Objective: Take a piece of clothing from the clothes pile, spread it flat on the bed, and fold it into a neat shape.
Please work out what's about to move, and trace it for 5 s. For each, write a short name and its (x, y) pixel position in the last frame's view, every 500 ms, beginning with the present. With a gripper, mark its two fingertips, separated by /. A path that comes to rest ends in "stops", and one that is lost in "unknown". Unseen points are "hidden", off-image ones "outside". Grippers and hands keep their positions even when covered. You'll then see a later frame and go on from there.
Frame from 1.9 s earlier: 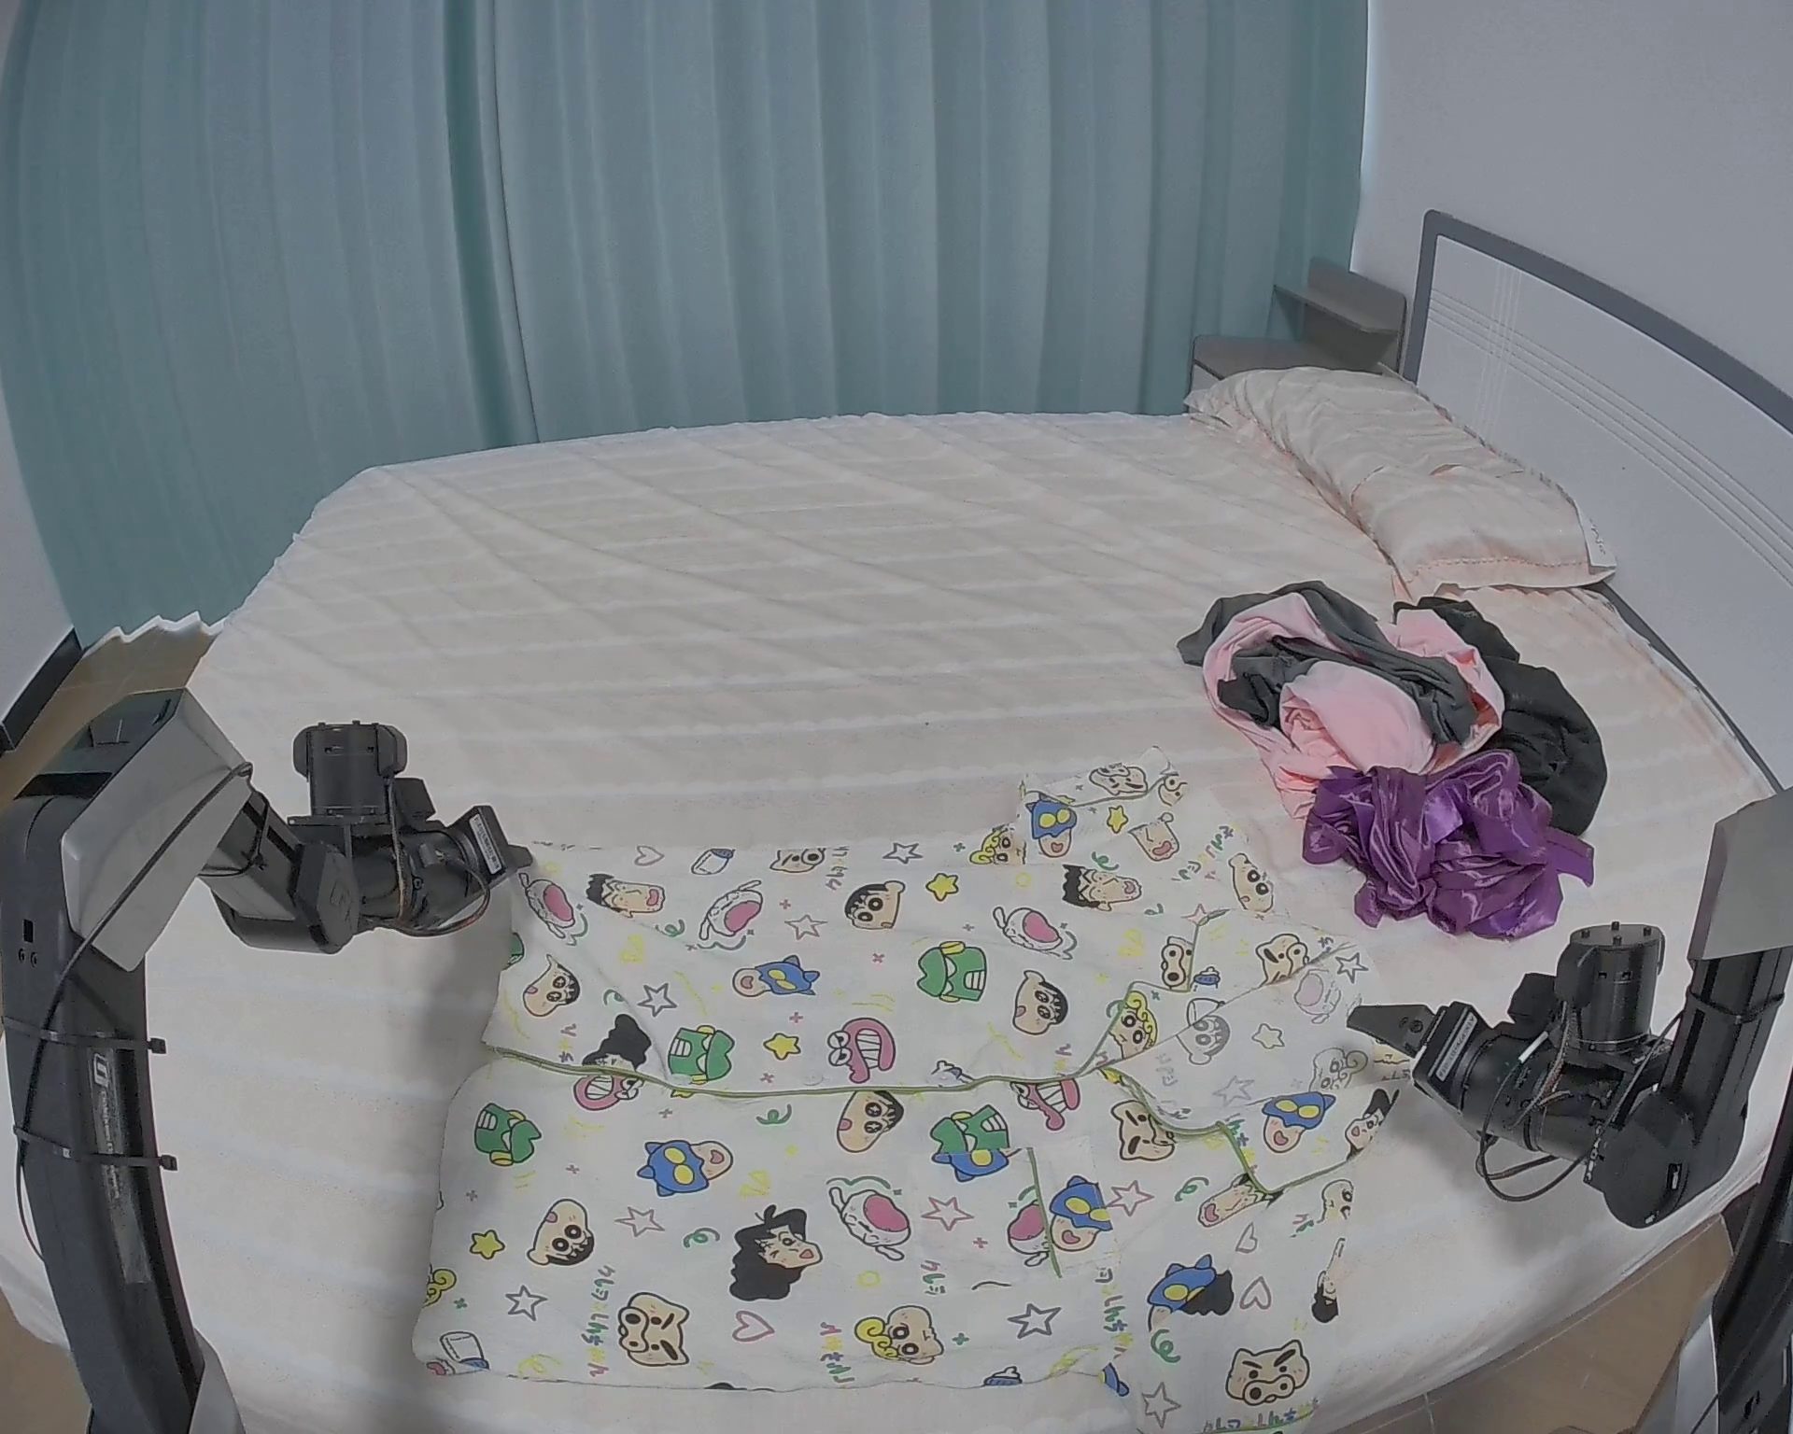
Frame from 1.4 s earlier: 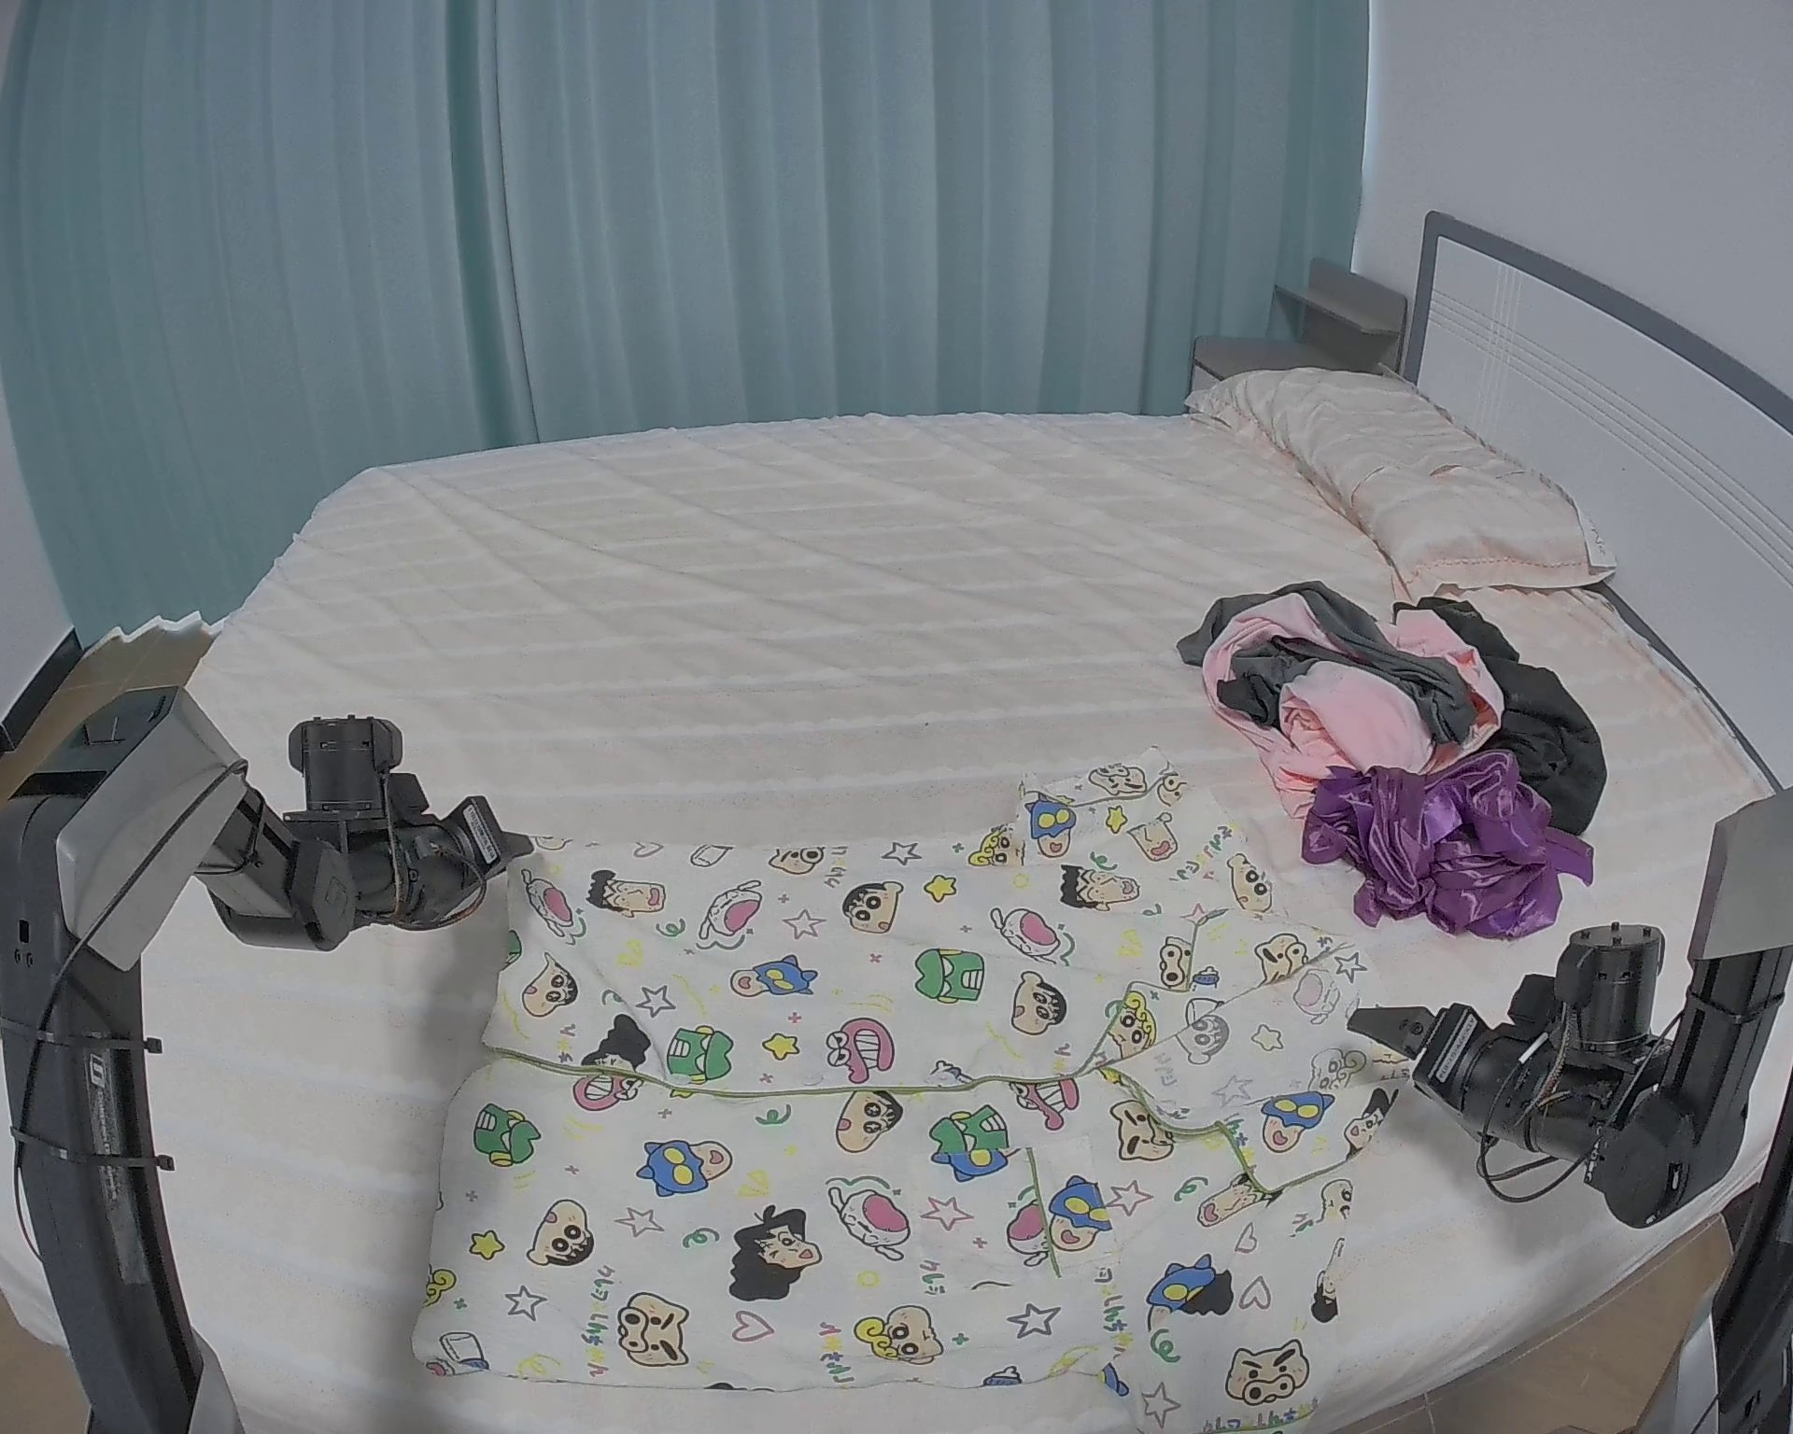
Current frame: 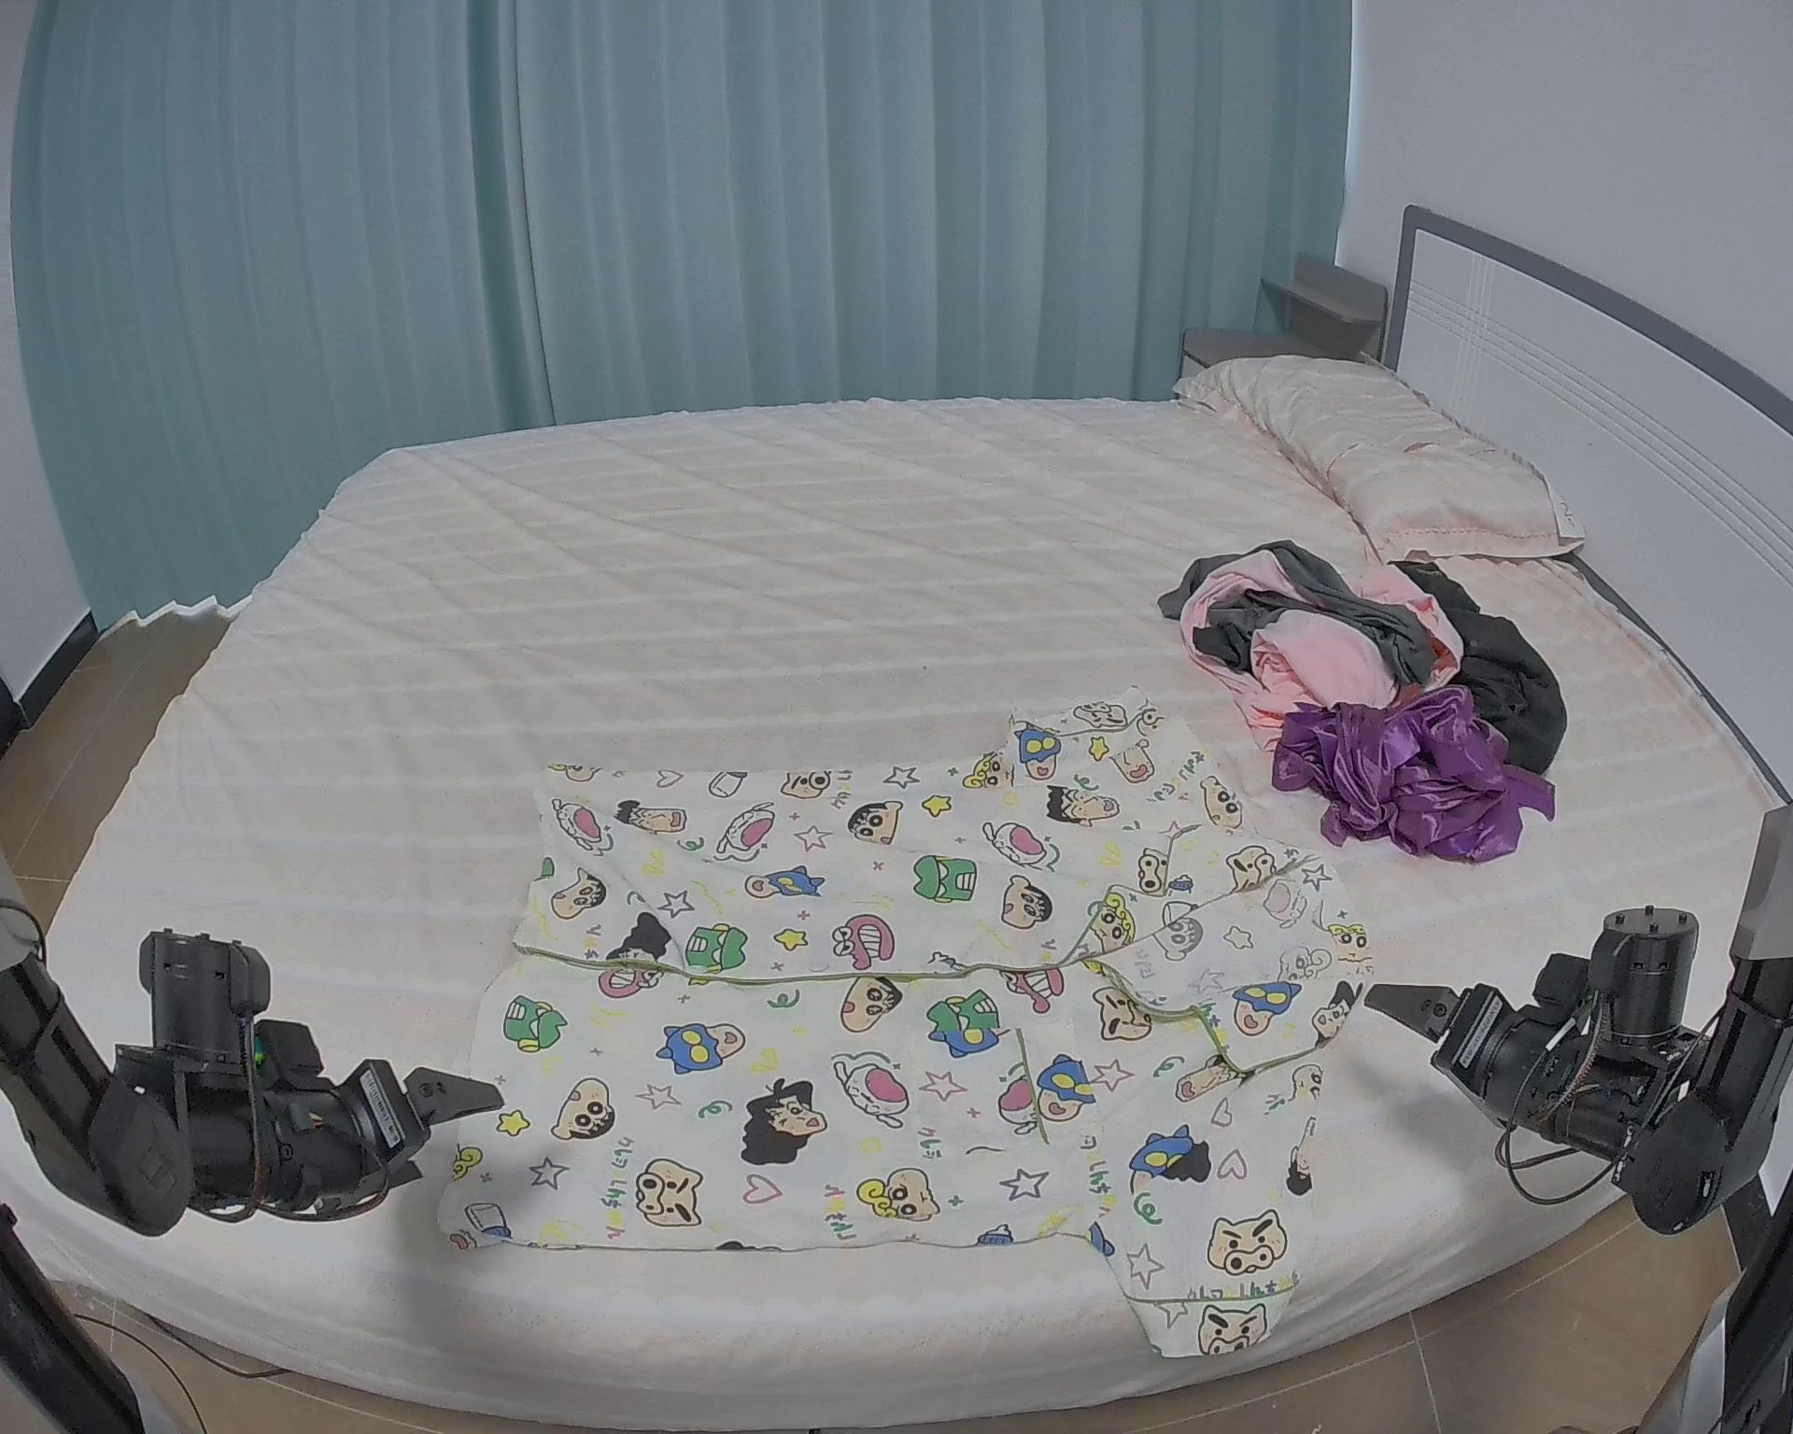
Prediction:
white cartoon-print pajama shirt: (916, 1014) (918, 1005) (920, 996) (922, 989) (922, 989) (926, 982) (926, 971) (924, 959) stops
robot's left gripper: (416, 1167)/(498, 1099) (419, 1230)/(500, 1143) (448, 1240)/(535, 1158) (475, 1238)/(557, 1148) (490, 1195)/(516, 1164) (489, 1139)/(493, 1133) (481, 1125)/(485, 1120) (475, 1105)/(479, 1100) (489, 1095)/(492, 1089) (492, 1105)/(495, 1099) (492, 1112)/(496, 1107)
robot's right gripper: (1373, 994)/(1436, 1056) (1373, 994)/(1436, 1056) (1374, 993)/(1436, 1056) (1378, 991)/(1438, 1054) (1374, 996)/(1436, 1059) (1296, 1052)/(1365, 1103) (1219, 1070)/(1297, 1108) (1284, 993)/(1288, 996) (1255, 942)/(1314, 979) (1306, 961)/(1384, 1015) (1256, 1105)/(1345, 1135)

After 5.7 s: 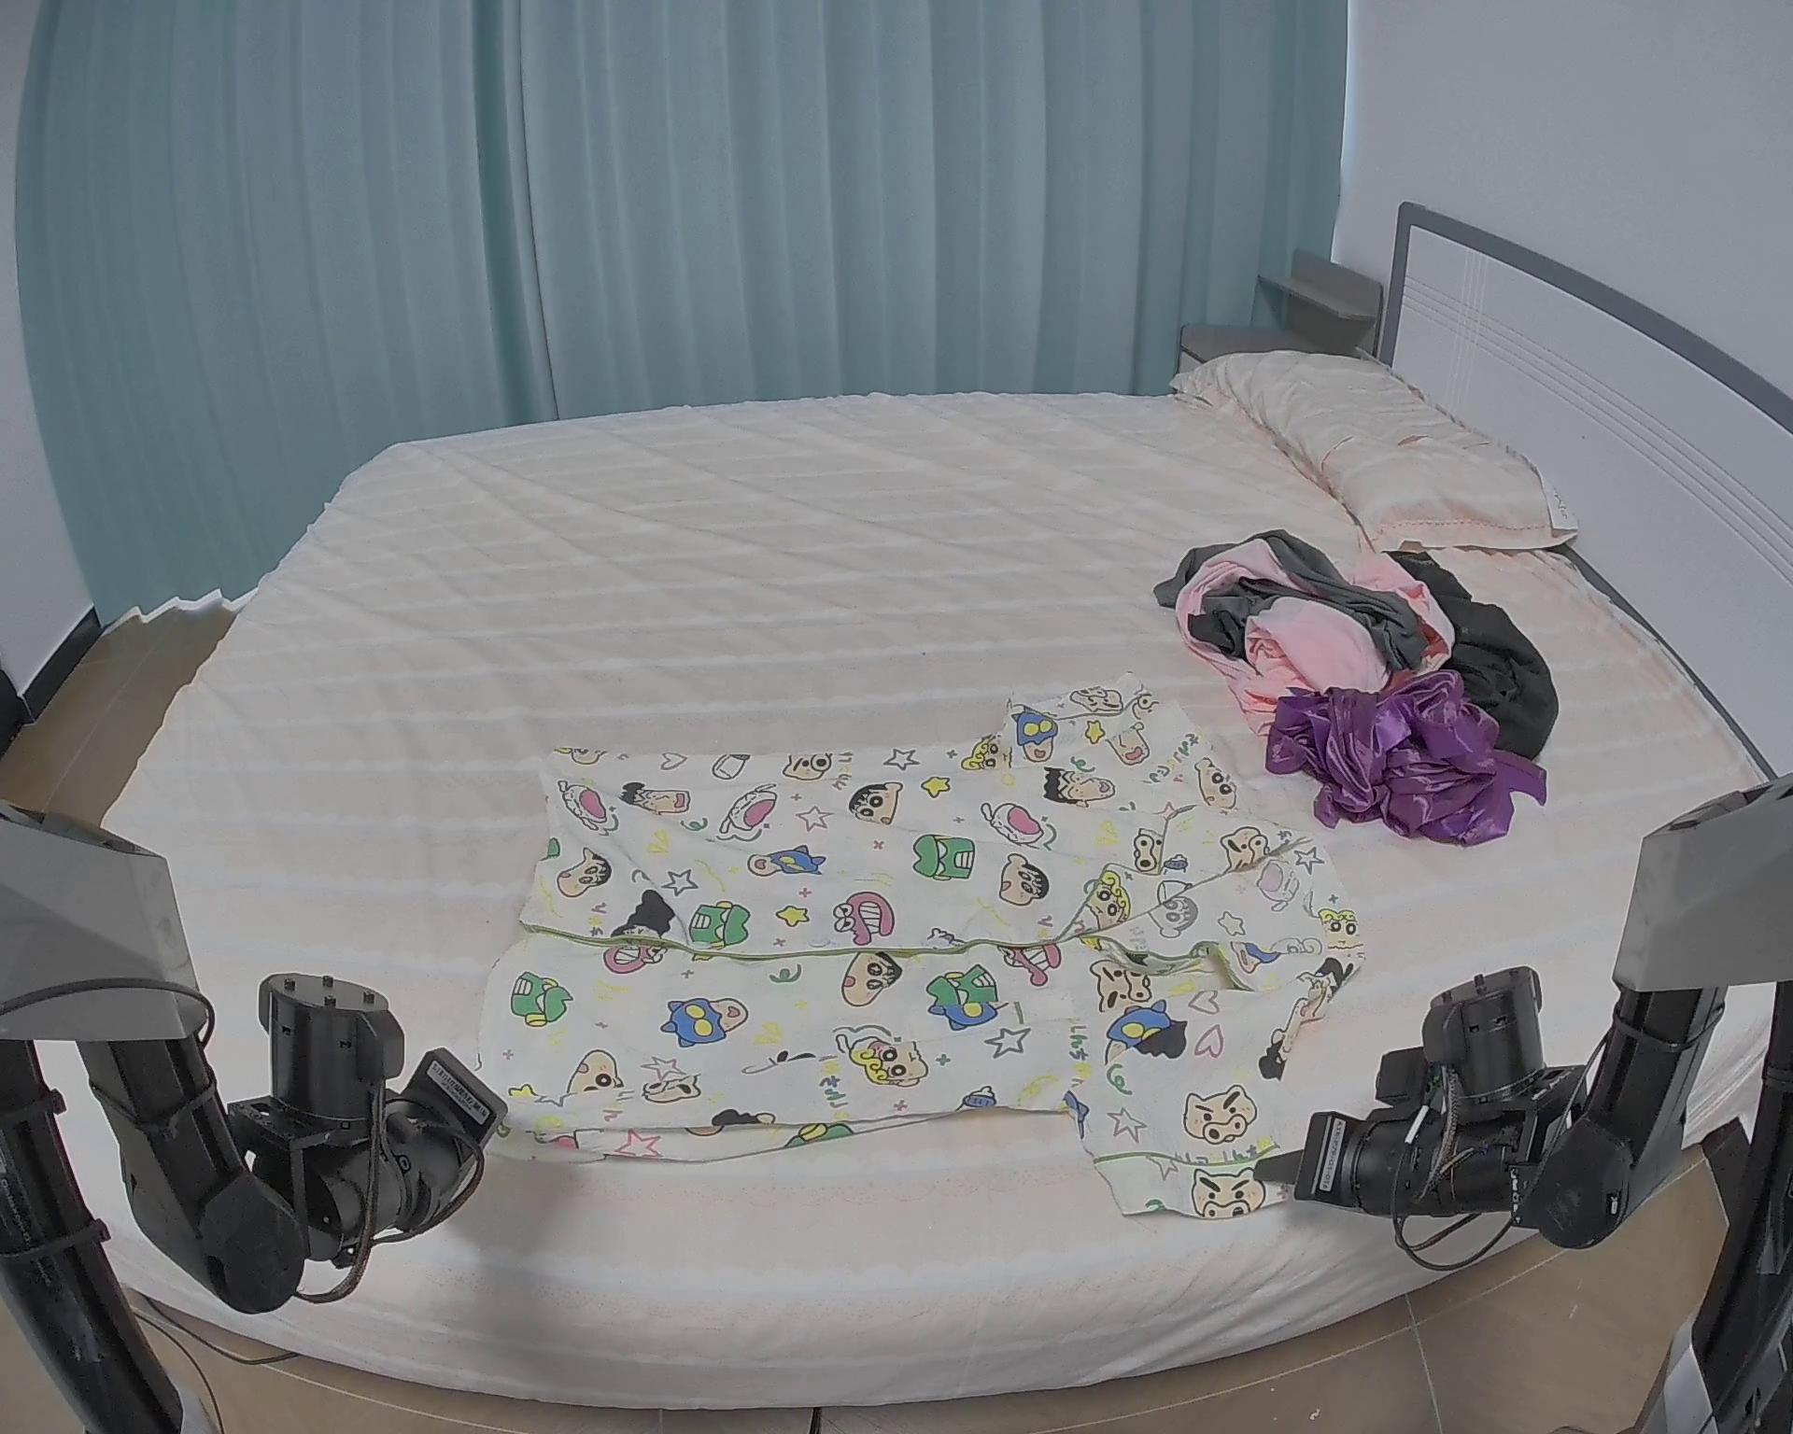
white cartoon-print pajama shirt: (922, 949) (922, 967) (922, 985) (924, 1009) (927, 1034) (930, 1059) (932, 1065) (935, 1067) (931, 1035) (924, 994) (922, 976)
robot's left gripper: (492, 1114)/(496, 1109) (488, 1132)/(492, 1126) (481, 1176)/(486, 1171) (488, 1219)/(494, 1215) (491, 1282)/(497, 1279) (476, 1328)/(483, 1326) (474, 1363)/(481, 1362) (484, 1308)/(492, 1306) (482, 1153)/(488, 1148) (497, 1046)/(502, 1041) (522, 998)/(527, 993)
robot's right gripper: (1259, 1165)/(1268, 1167) (1296, 1178)/(1301, 1180) (1345, 1228)/(1350, 1229) (1366, 1235)/(1371, 1236) (1387, 1291)/(1392, 1291) (1400, 1314)/(1406, 1313) (1410, 1339)/(1416, 1337) (1415, 1289)/(1421, 1288) (1407, 1135)/(1412, 1134) (1359, 1007)/(1364, 1009) (1311, 934)/(1316, 937)

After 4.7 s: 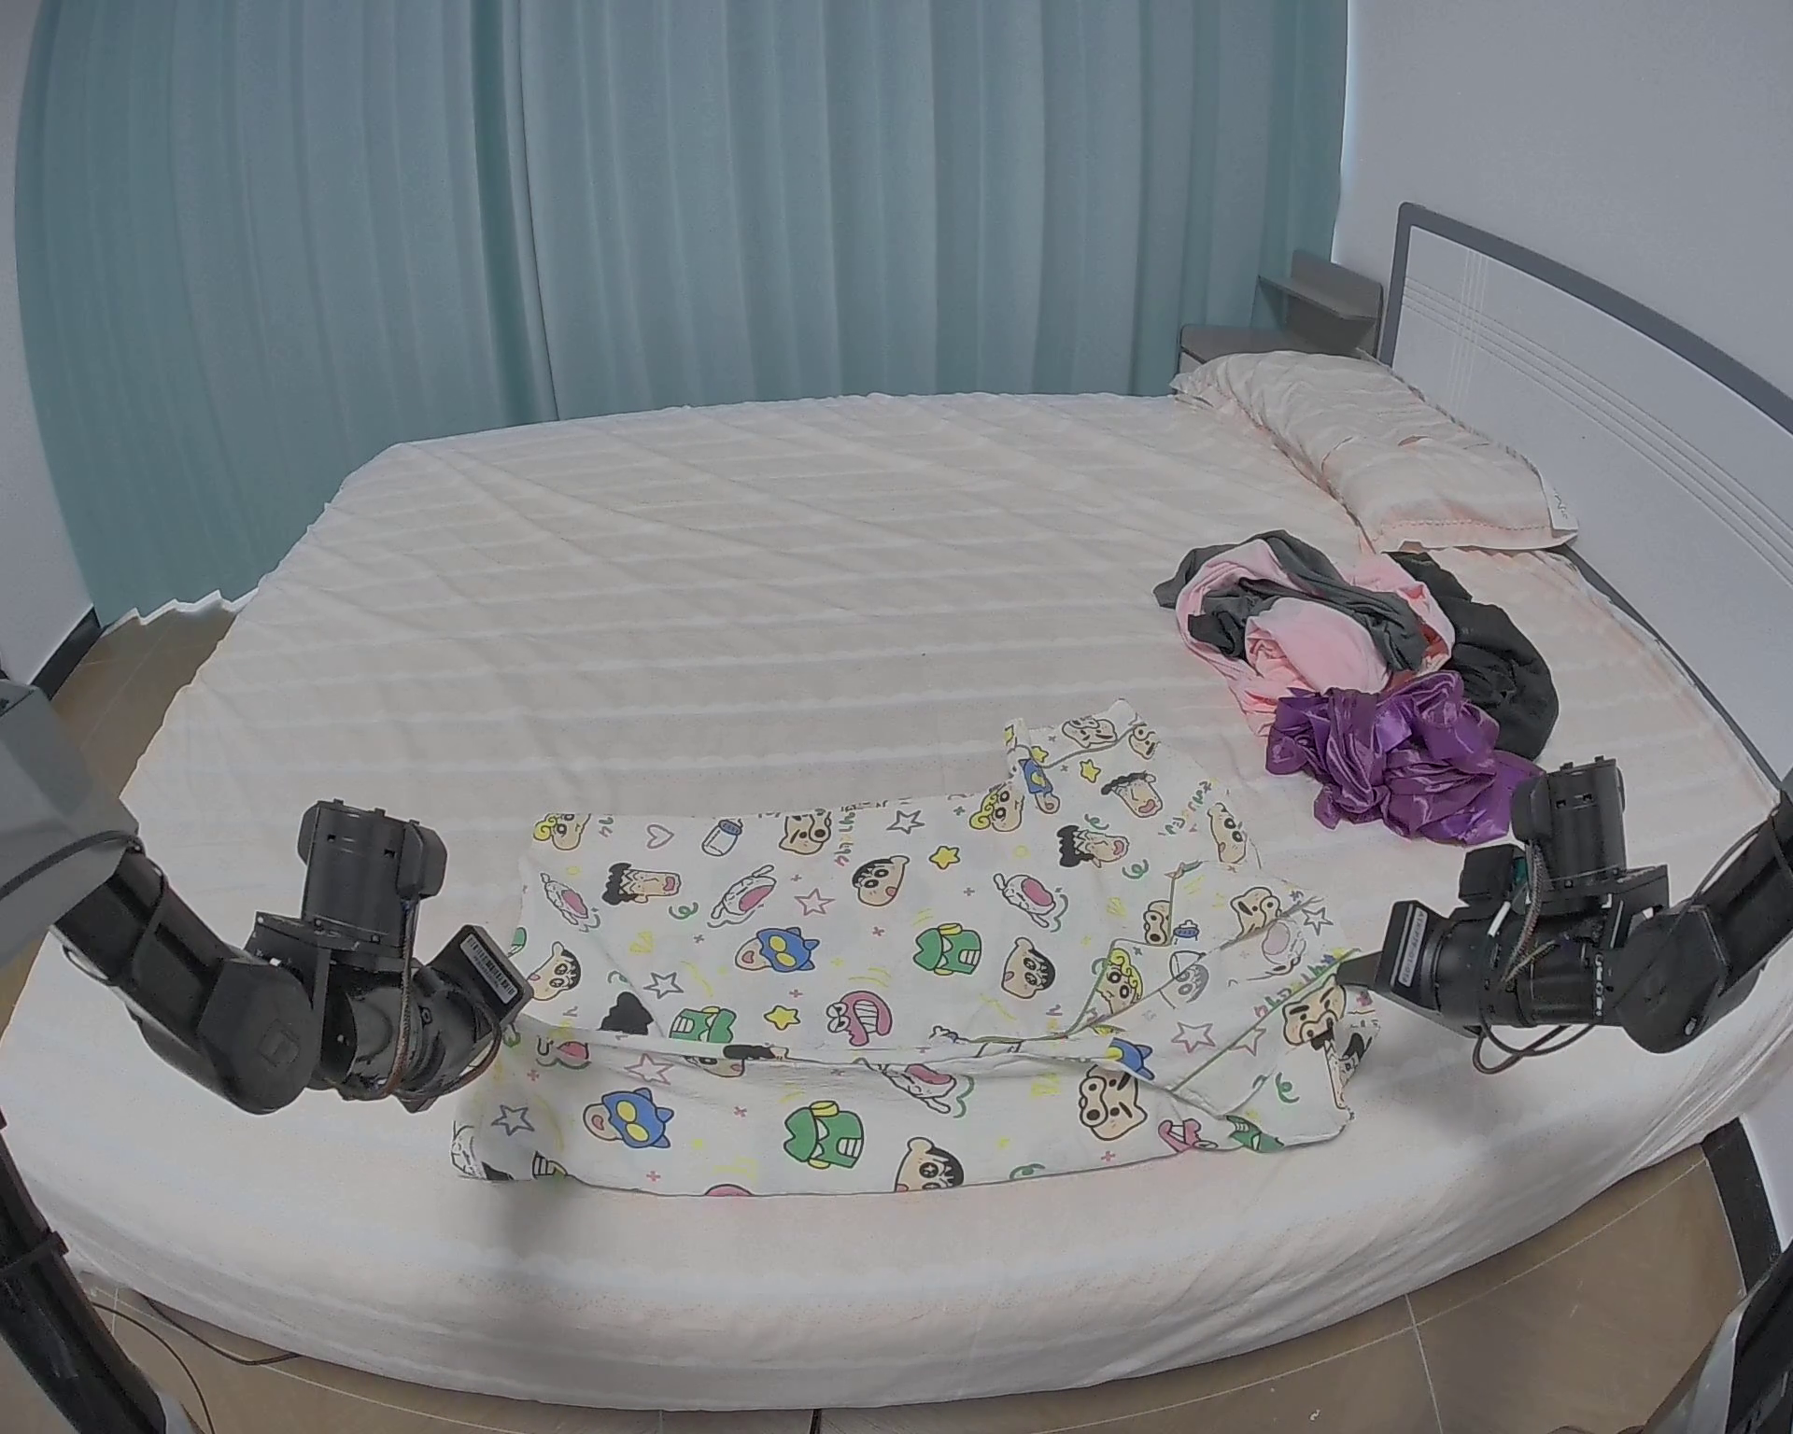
robot's left gripper: (503, 1021)/(508, 1015) (528, 992)/(533, 987) (537, 994)/(543, 987) (475, 1041)/(550, 944) (458, 1064)/(520, 948) (470, 1089)/(532, 976) (470, 1092)/(532, 980) (470, 1094)/(532, 981) (473, 1101)/(537, 989) stops
robot's right gripper: (1343, 974)/(1348, 977) (1297, 927)/(1302, 931) (1280, 909)/(1286, 914) (1259, 836)/(1323, 935) (1220, 878)/(1291, 975) (1227, 901)/(1301, 990) (1276, 945)/(1280, 950) (1298, 920)/(1302, 925) (1312, 966)/(1318, 970) (1311, 1025)/(1336, 1040) (1225, 1024)/(1347, 1078)

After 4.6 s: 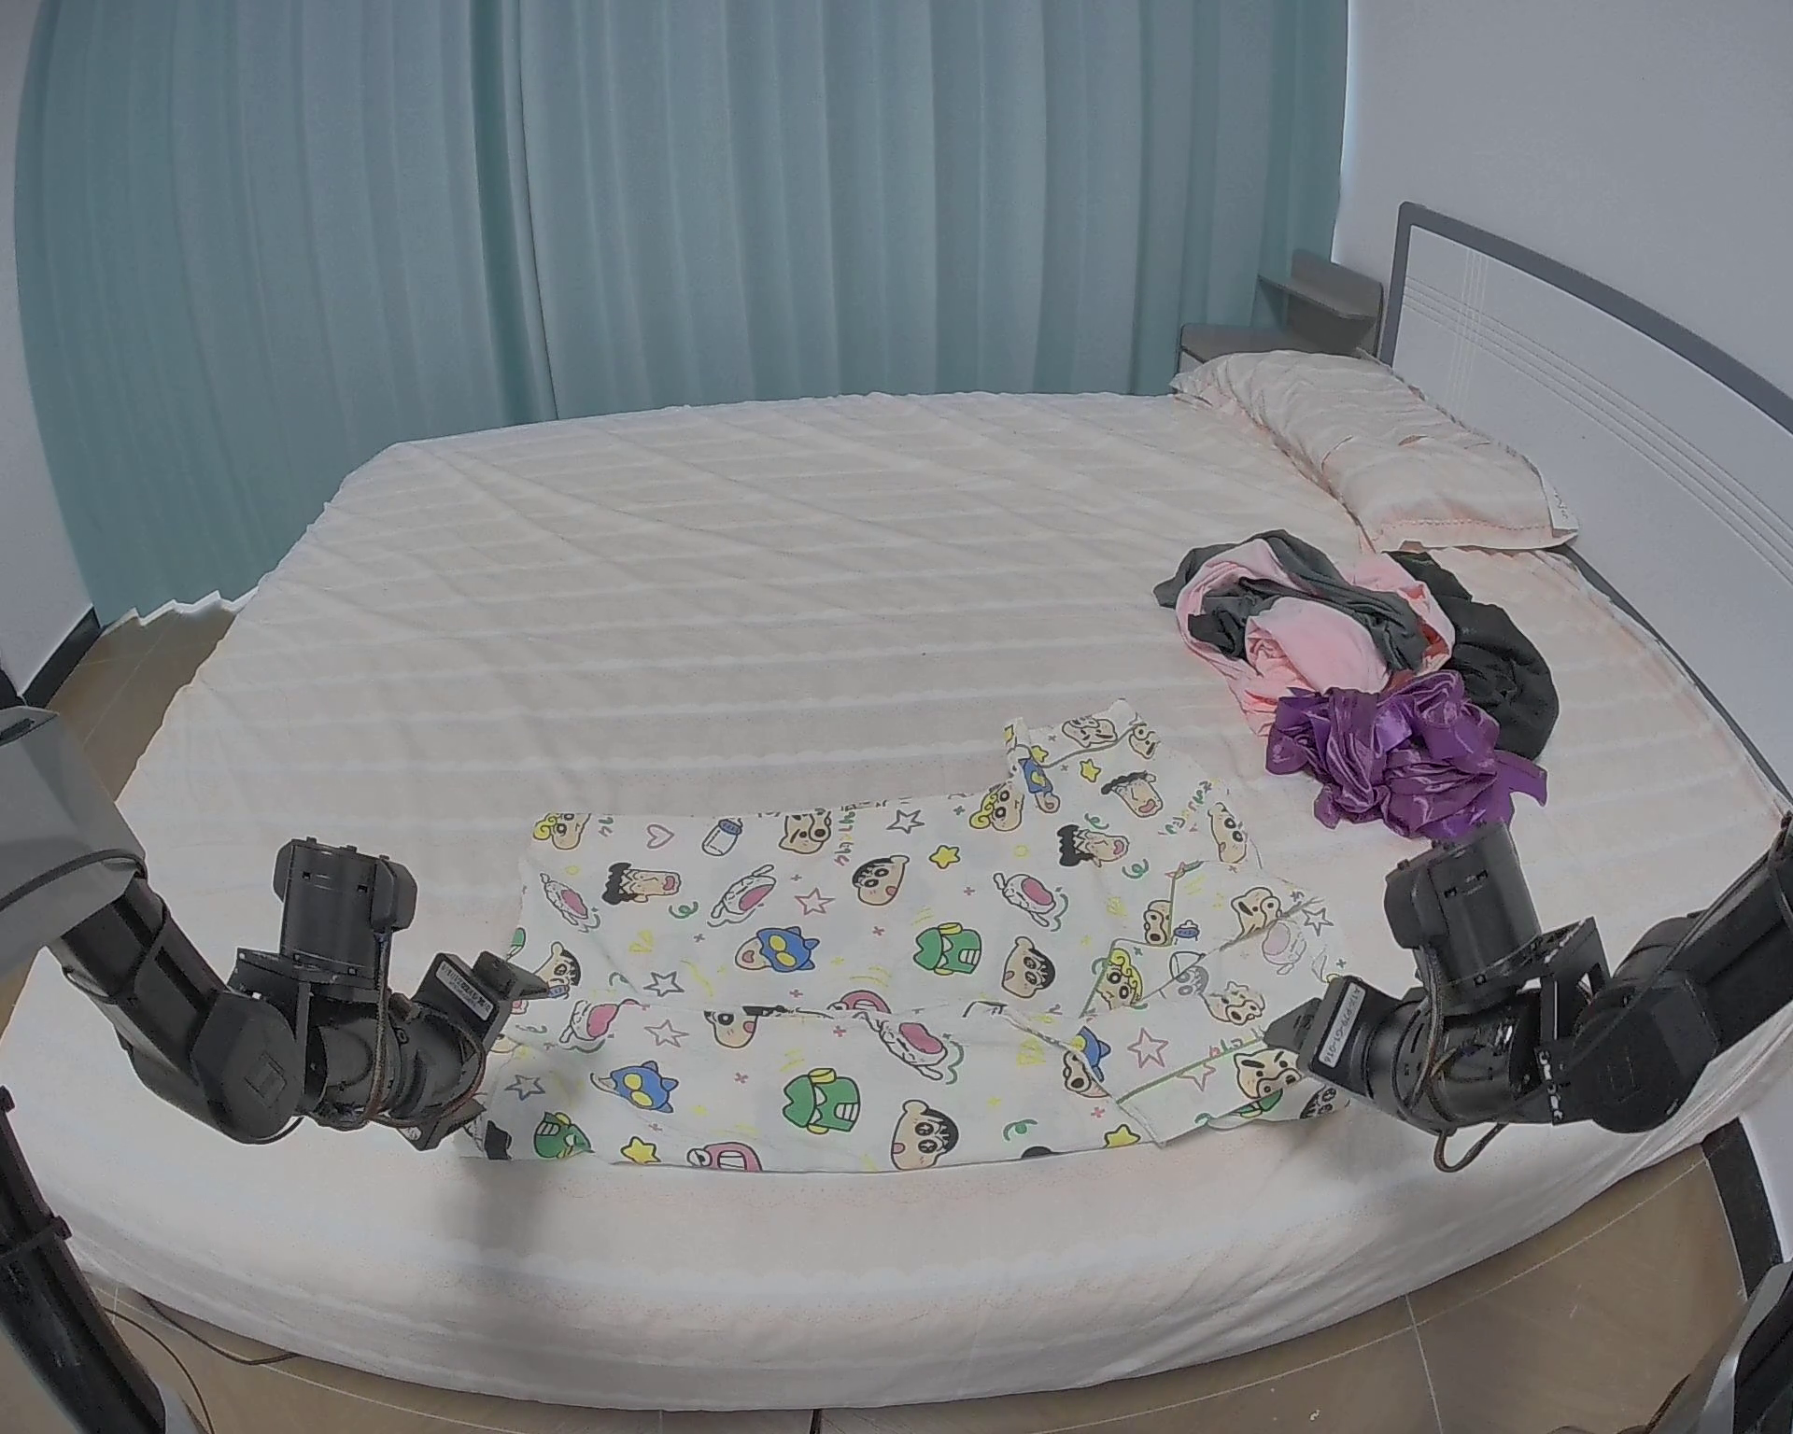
robot's left gripper: (479, 1104)/(543, 993) (481, 1105)/(546, 993) (480, 1099)/(545, 988) (478, 1096)/(543, 984) (477, 1097)/(543, 986) (463, 1109)/(550, 1038) (478, 1112)/(571, 1081) (499, 1117)/(564, 1097) (511, 1148)/(517, 1146) (475, 1163)/(481, 1162) (452, 1196)/(457, 1195)
robot's right gripper: (1278, 1033)/(1364, 1077) (1187, 1005)/(1308, 1065) (987, 1001)/(1115, 1059) (942, 982)/(1063, 1039) (946, 943)/(1061, 1005) (997, 951)/(1117, 1012) (1063, 954)/(1180, 1013) (1079, 948)/(1193, 1008) (1096, 951)/(1209, 1011) (1120, 971)/(1232, 1025) (1131, 983)/(1242, 1036)

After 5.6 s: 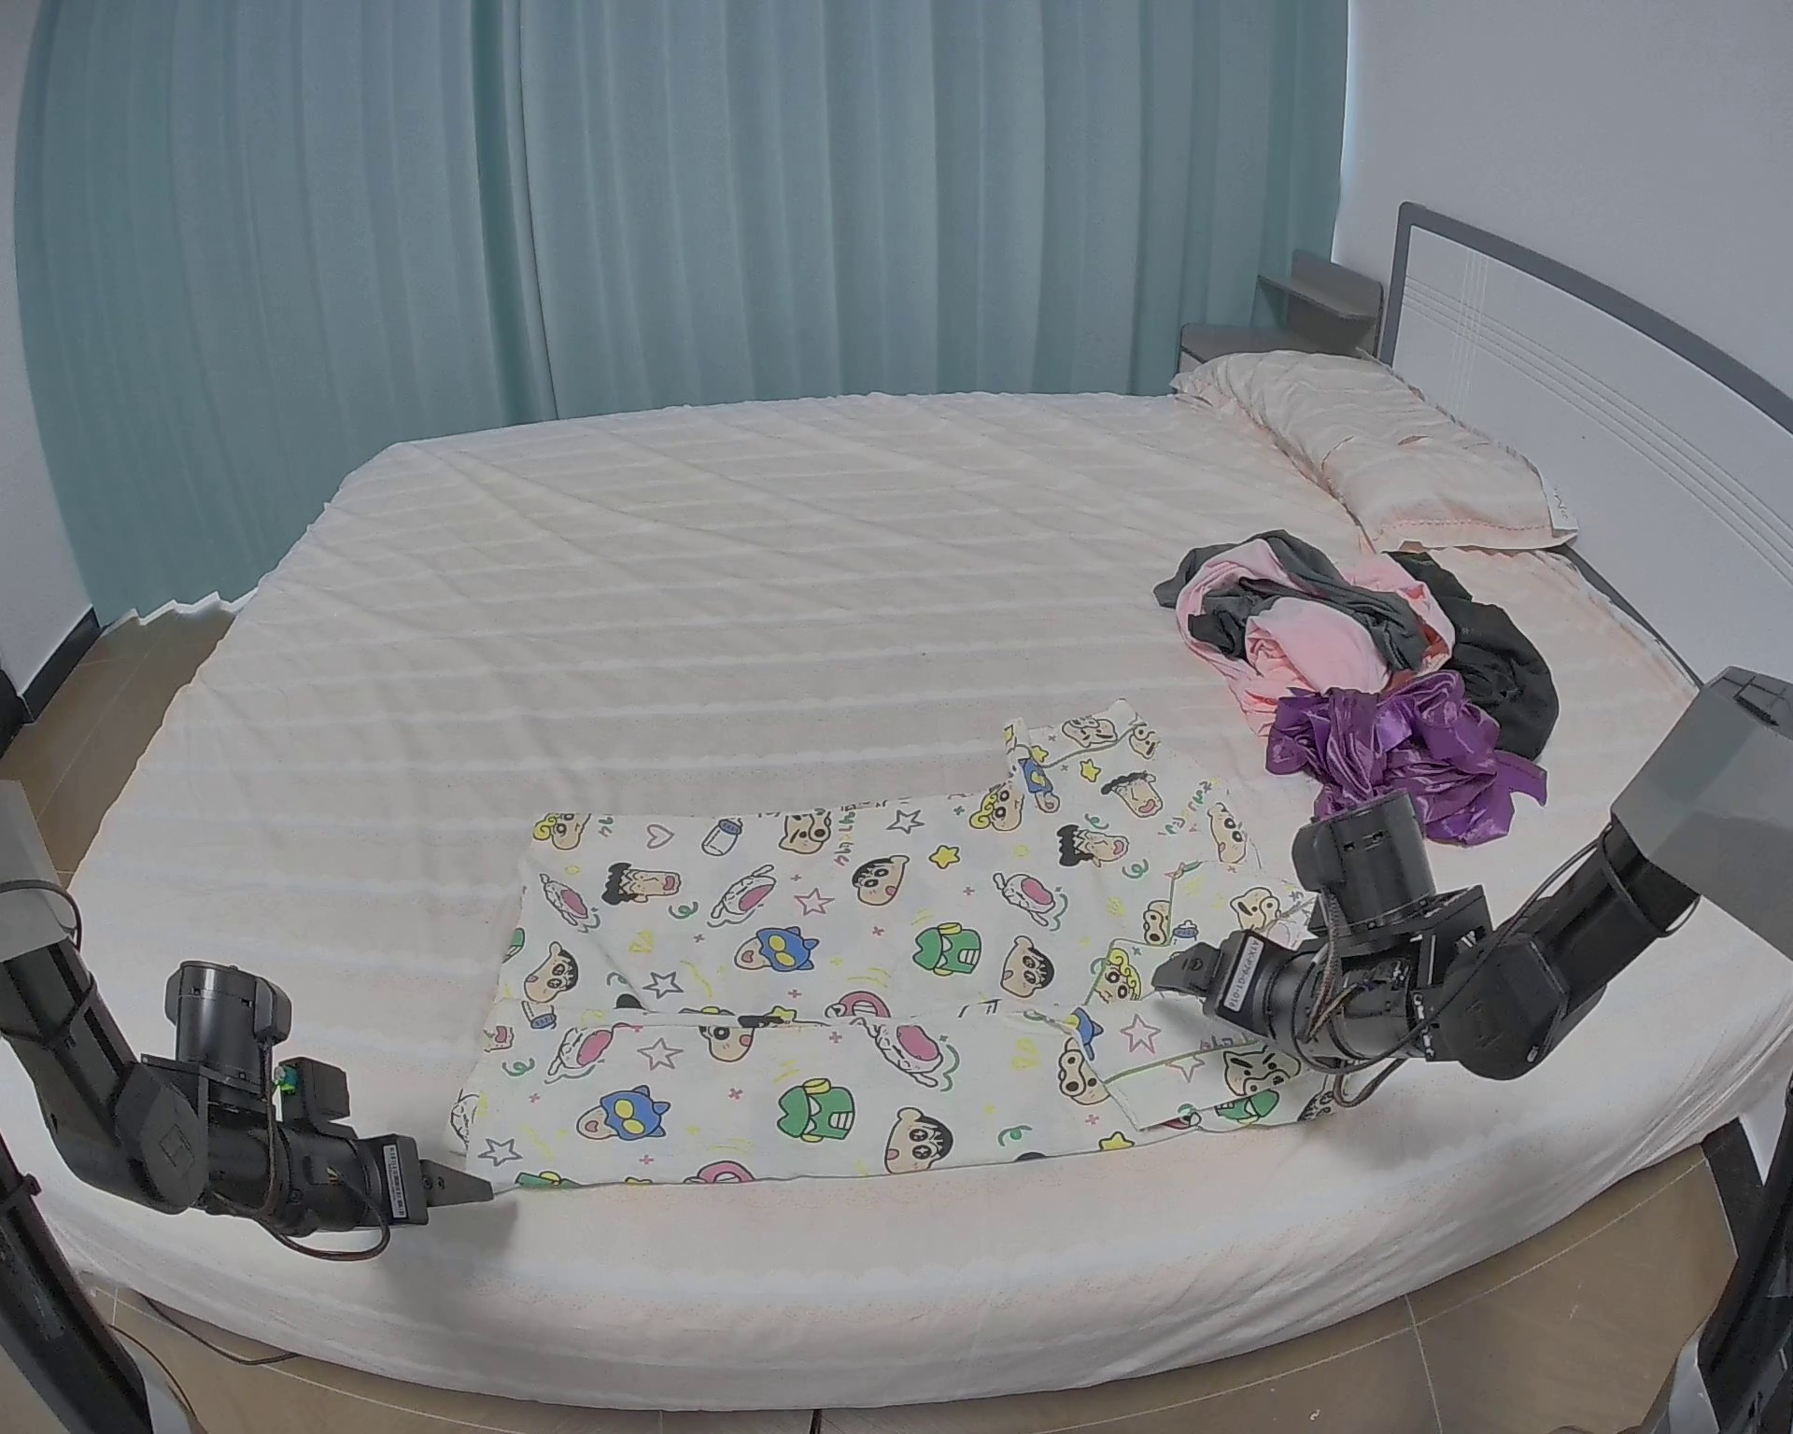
white cartoon-print pajama shirt: (916, 977) (916, 977) (916, 977) (916, 977) (916, 977) (916, 977) (916, 977) (917, 1000) (919, 1037) (921, 1066) (924, 1093)
robot's left gripper: (418, 1202)/(486, 1193) (392, 1136)/(482, 1089) (425, 1105)/(500, 1022) (426, 1103)/(502, 1021) (428, 1110)/(504, 1028) (436, 1122)/(514, 1043) (437, 1118)/(515, 1039) (445, 1092)/(515, 1002) (446, 1080)/(513, 986) (448, 1088)/(516, 996) (450, 1096)/(519, 1005)
robot's right gripper: (1162, 976)/(1272, 1030) (1250, 981)/(1354, 1034) (1261, 977)/(1351, 1056) (1304, 1031)/(1308, 1035) (1317, 1063)/(1322, 1067) (1332, 1087)/(1340, 1092) (1240, 1014)/(1344, 1079) (1218, 971)/(1320, 1037) (1276, 974)/(1375, 1037) stops

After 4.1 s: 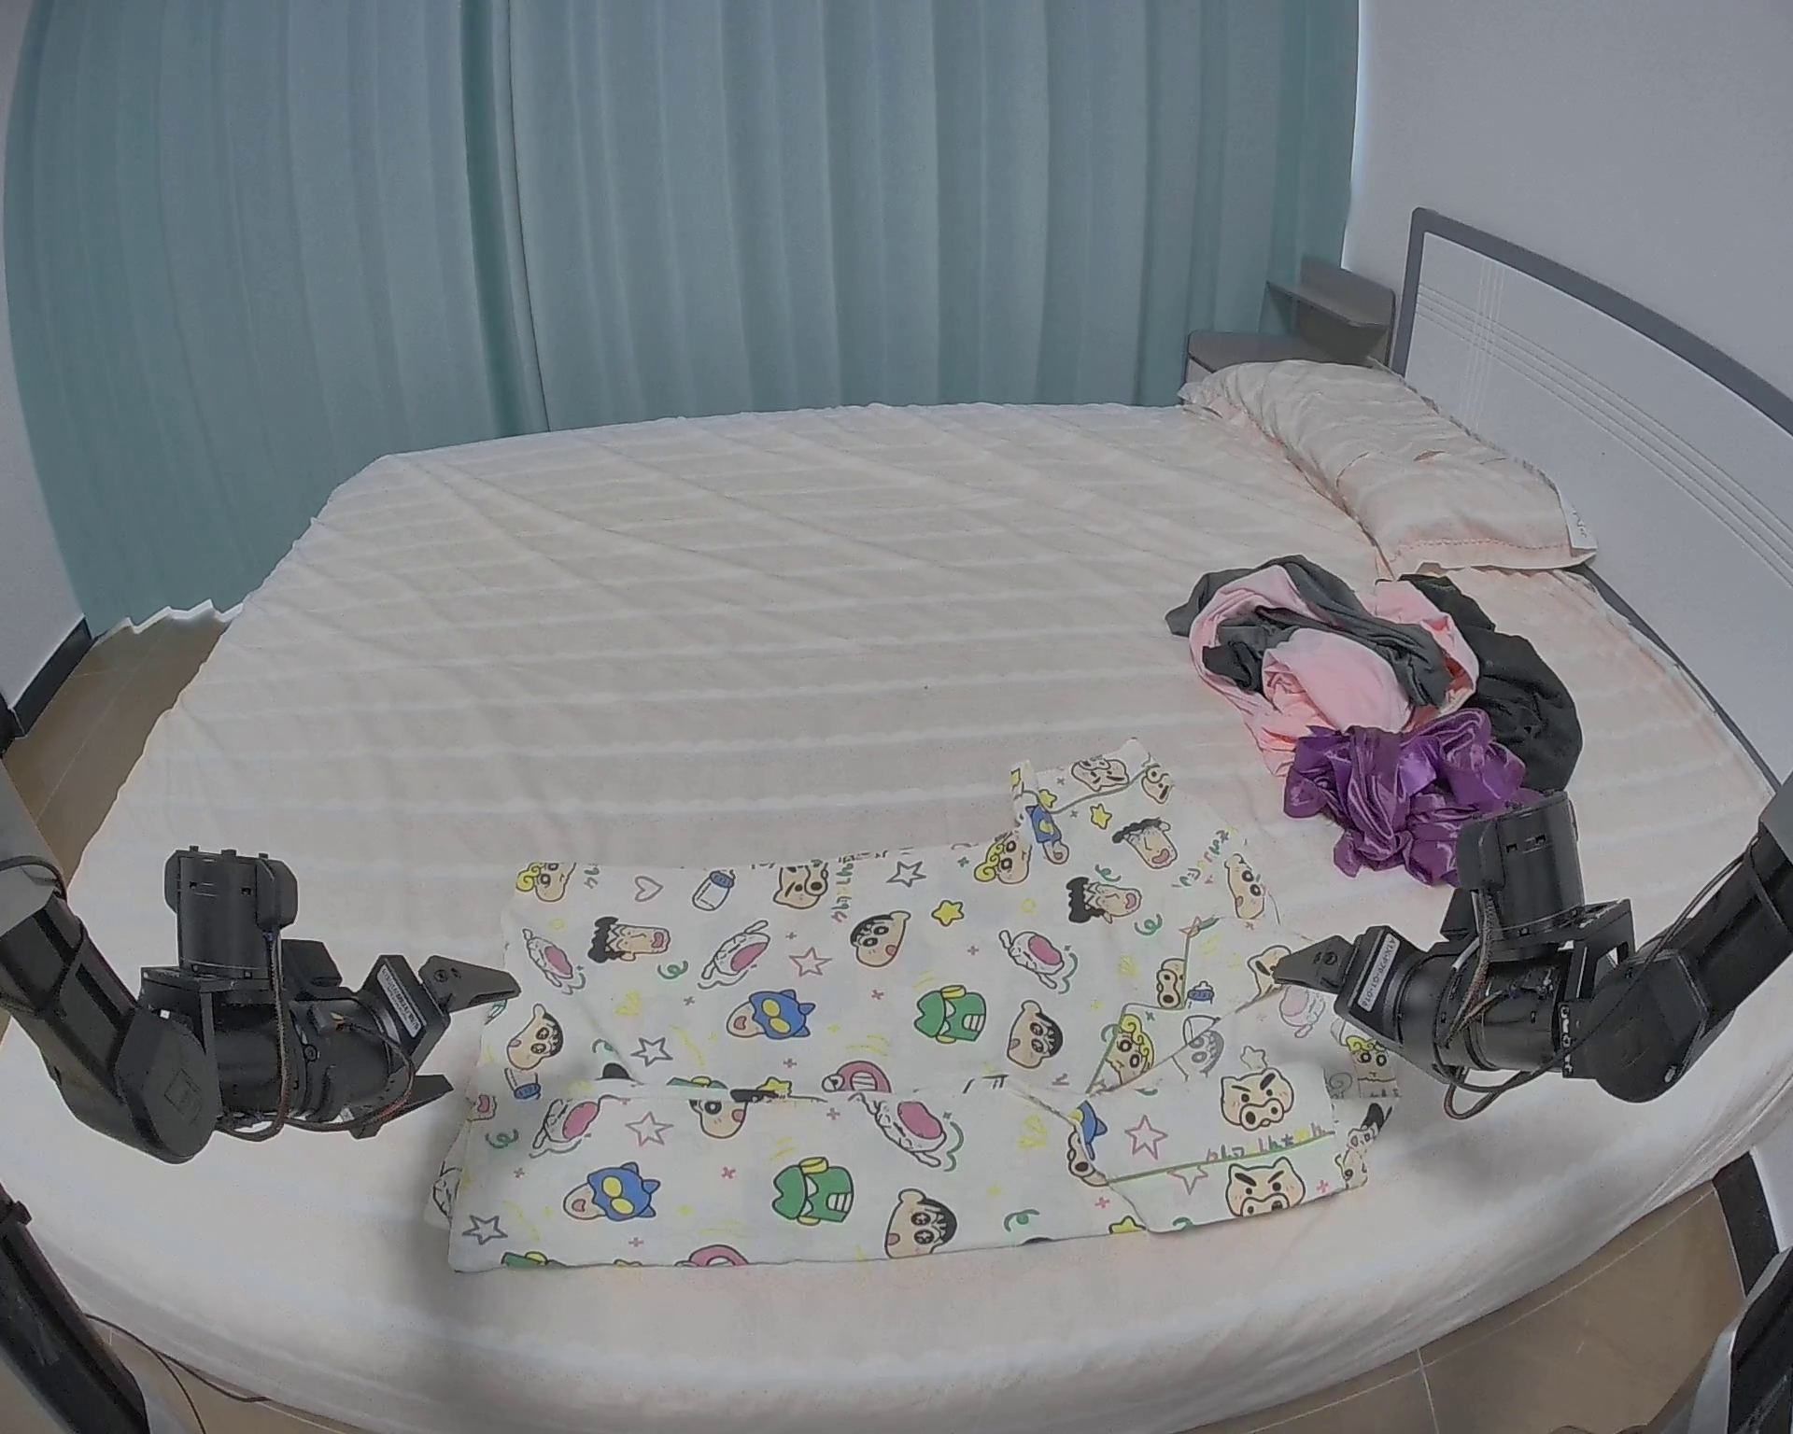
white cartoon-print pajama shirt: (919, 1045) (922, 1072) (925, 1099) (927, 1120) (927, 1120) (927, 1119) (924, 1113) stops
robot's left gripper: (446, 1082)/(514, 988) (449, 1090)/(517, 998) (450, 1098)/(518, 1006) (443, 1002)/(515, 913) (485, 922)/(574, 880) (505, 944)/(594, 915) (532, 925)/(544, 921) (522, 885)/(527, 884) stops
robot's right gripper: (1282, 970)/(1379, 1034) (1284, 971)/(1382, 1035) (1283, 970)/(1381, 1034) (1284, 971)/(1381, 1035) (1279, 986)/(1379, 1046) (1274, 993)/(1374, 1052) (1265, 957)/(1365, 1017) (1209, 835)/(1309, 885) (1165, 832)/(1264, 866) (1186, 877)/(1193, 879) (1213, 852)/(1218, 855)

